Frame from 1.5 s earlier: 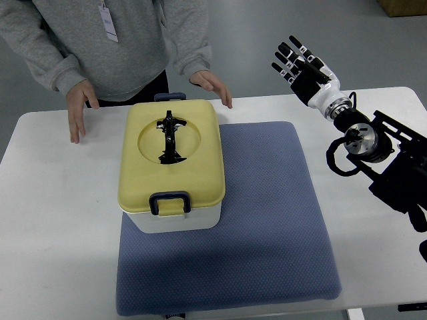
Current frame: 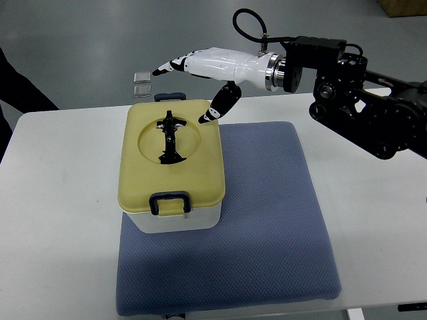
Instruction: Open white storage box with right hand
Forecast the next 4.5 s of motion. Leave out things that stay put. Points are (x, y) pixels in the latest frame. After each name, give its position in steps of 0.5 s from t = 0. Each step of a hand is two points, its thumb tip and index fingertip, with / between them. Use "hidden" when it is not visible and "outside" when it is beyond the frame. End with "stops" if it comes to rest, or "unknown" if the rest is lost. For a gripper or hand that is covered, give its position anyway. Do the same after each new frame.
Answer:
yellow lid with black handle: (171, 155) (171, 155) (171, 155) (205, 124) (239, 93) (299, 128) (306, 162) (273, 185) stops
white and black robot hand: (199, 121)/(153, 73) (180, 137)/(136, 87) (174, 140)/(137, 111) (213, 102)/(184, 81) (253, 64)/(231, 52) (310, 102)/(288, 94) (309, 142)/(284, 123) (266, 169)/(236, 130) (281, 137)/(261, 92) (306, 76)/(295, 44)

